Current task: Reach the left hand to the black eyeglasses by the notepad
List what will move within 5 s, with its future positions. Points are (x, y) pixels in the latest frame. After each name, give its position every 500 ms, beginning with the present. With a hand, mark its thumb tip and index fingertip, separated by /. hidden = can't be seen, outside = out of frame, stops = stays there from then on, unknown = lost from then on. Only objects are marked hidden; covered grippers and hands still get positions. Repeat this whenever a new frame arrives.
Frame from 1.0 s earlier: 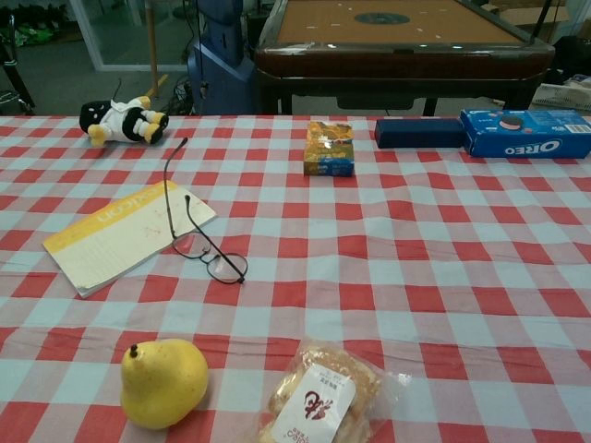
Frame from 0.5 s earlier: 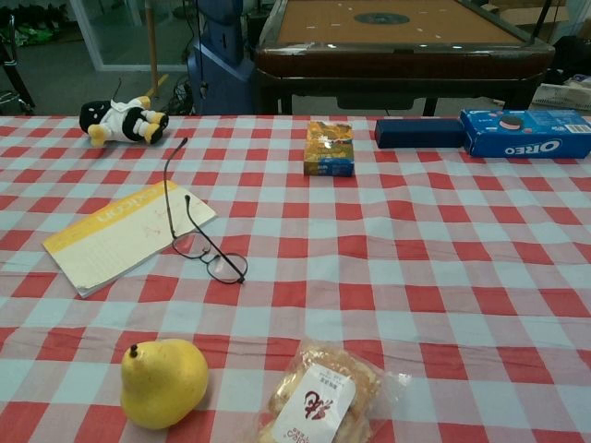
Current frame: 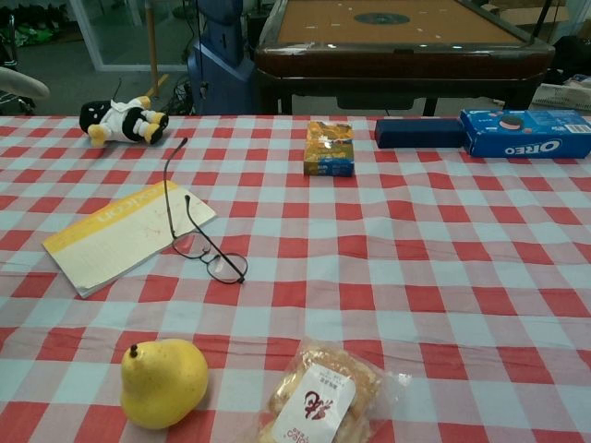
black eyeglasses: (204, 241) (204, 241) (204, 241) (204, 241) (204, 243) (204, 244) (204, 244) (205, 244) (206, 246) (208, 251) (212, 257)
left robot hand: (0, 137)/(48, 94) (113, 228)/(172, 197) (155, 250)/(210, 216) (160, 265)/(211, 234) (157, 273)/(208, 242) (141, 250)/(190, 214) (96, 206)/(142, 168) (130, 195)/(174, 155) (147, 217)/(194, 176) (156, 269)/(209, 227) (168, 290)/(219, 247)

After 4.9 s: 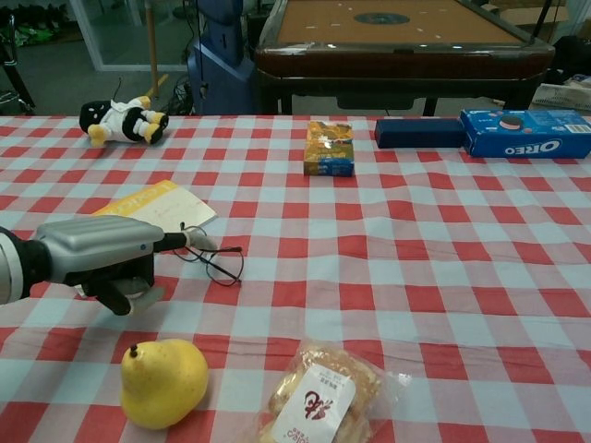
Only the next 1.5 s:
black eyeglasses: (211, 255) (217, 264) stops
left robot hand: (164, 291)/(216, 248) (181, 286)/(230, 241) (160, 285)/(211, 242) (162, 297)/(213, 254)

